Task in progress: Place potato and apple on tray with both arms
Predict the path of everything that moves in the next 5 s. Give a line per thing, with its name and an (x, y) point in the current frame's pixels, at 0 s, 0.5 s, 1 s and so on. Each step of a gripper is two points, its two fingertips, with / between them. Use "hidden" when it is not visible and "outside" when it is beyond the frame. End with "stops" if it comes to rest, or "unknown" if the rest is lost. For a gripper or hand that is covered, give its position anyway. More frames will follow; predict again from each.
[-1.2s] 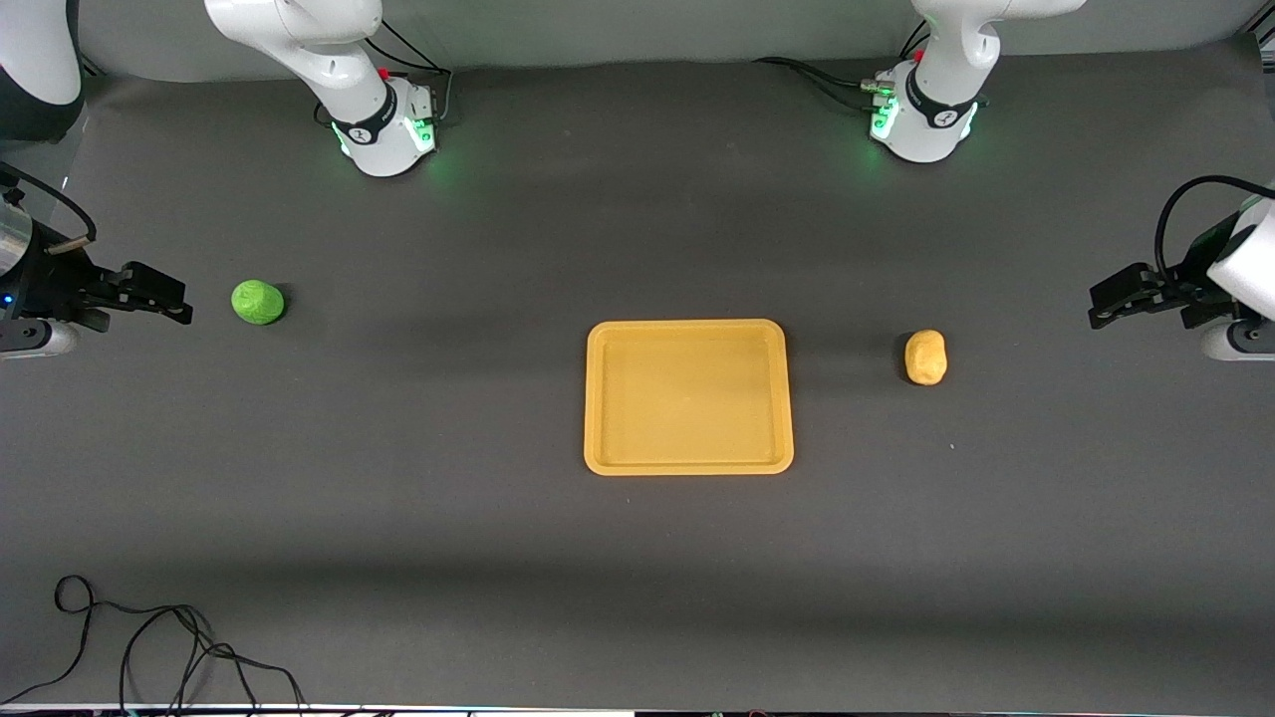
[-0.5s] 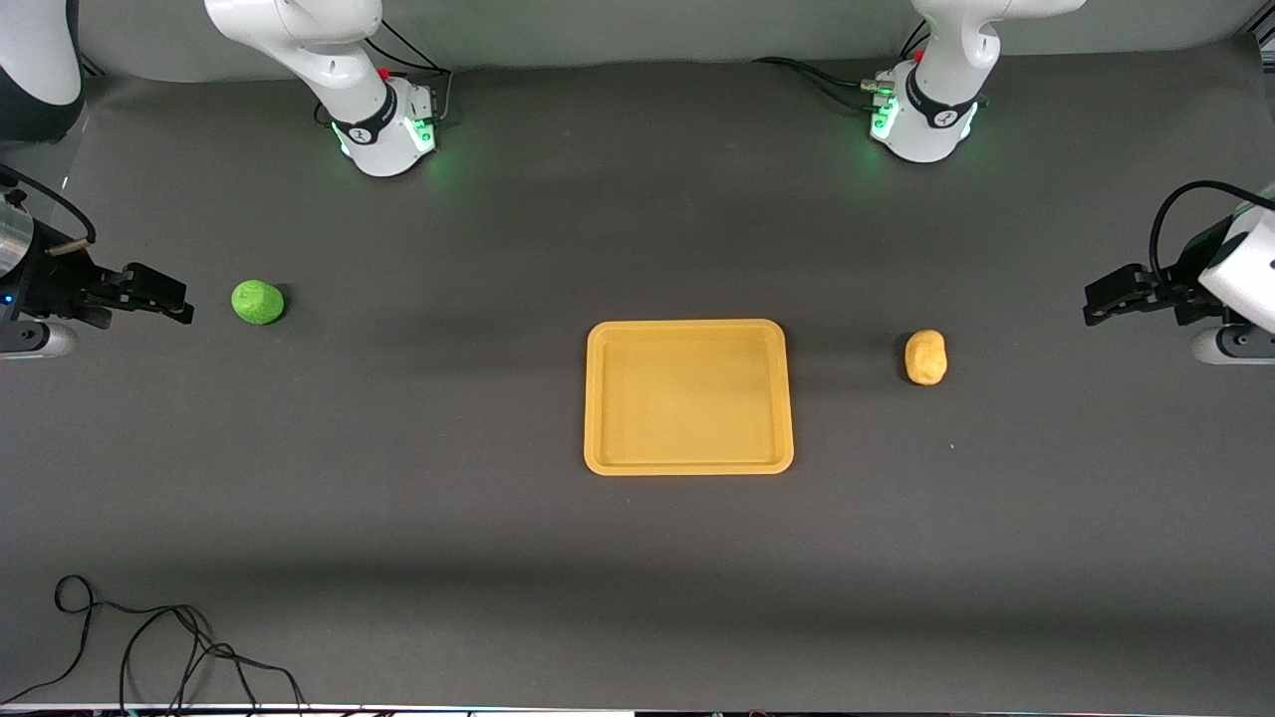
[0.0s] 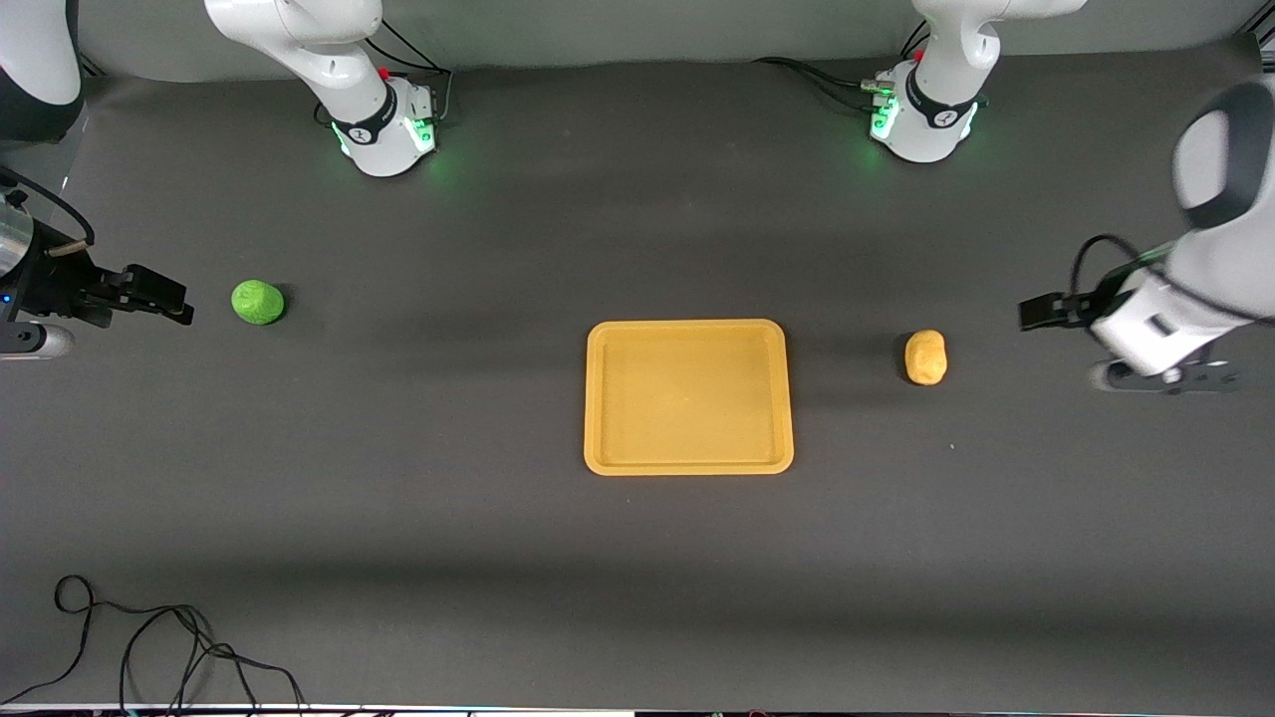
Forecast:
yellow potato: (924, 356) (924, 356) (924, 356) (921, 354) (870, 359) (786, 383) (760, 394) stops
robot's left gripper: (1026, 321)/(1099, 321) (928, 339)/(982, 339) (909, 344)/(956, 349) (899, 354)/(929, 359) (879, 353)/(914, 355) (755, 385)/(787, 382) (753, 390)/(784, 386) (746, 392)/(793, 387) (807, 371)/(866, 365) (1027, 314)/(1101, 319) (1119, 284)/(1208, 293)
robot's right gripper: (112, 319)/(186, 317) (113, 313)/(186, 310) (116, 307)/(189, 304) (32, 296)/(104, 294) (30, 217)/(96, 217) (99, 237)/(156, 233) (178, 276)/(227, 273) (204, 306)/(254, 304) (217, 305)/(265, 304) (224, 306)/(269, 304) (224, 318)/(258, 314)

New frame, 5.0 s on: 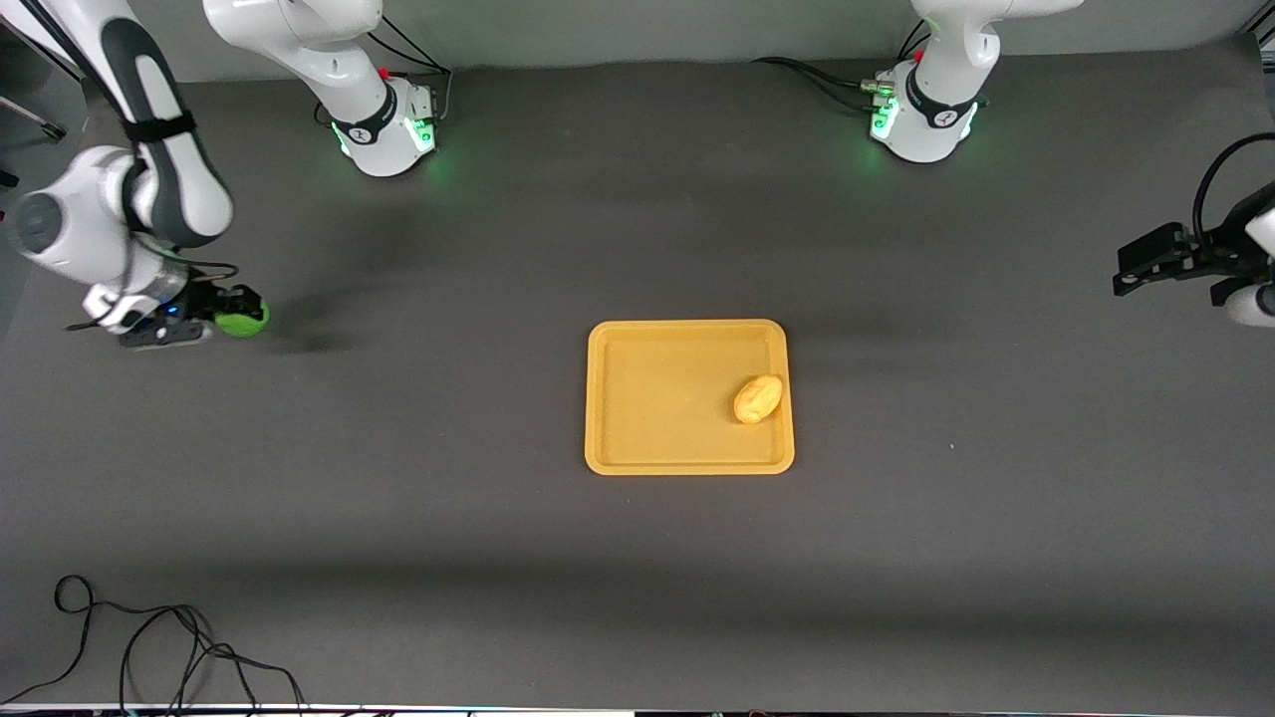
green apple: (239, 313) (148, 324) (347, 345) (538, 364) hidden hidden hidden (679, 412) stops
robot's left gripper: (1119, 284)/(1207, 293) (1094, 296)/(1180, 304) (1086, 297)/(1170, 305) (1080, 300)/(1164, 309) stops
robot's right gripper: (224, 318)/(259, 314) (111, 333)/(158, 324) (267, 380)/(318, 372) (530, 360)/(579, 363) (653, 372)/(695, 378) (657, 408)/(695, 413) (653, 413)/(698, 418) (617, 360)/(681, 370) (449, 324)/(524, 335) (217, 323)/(288, 330) (123, 316)/(192, 319)

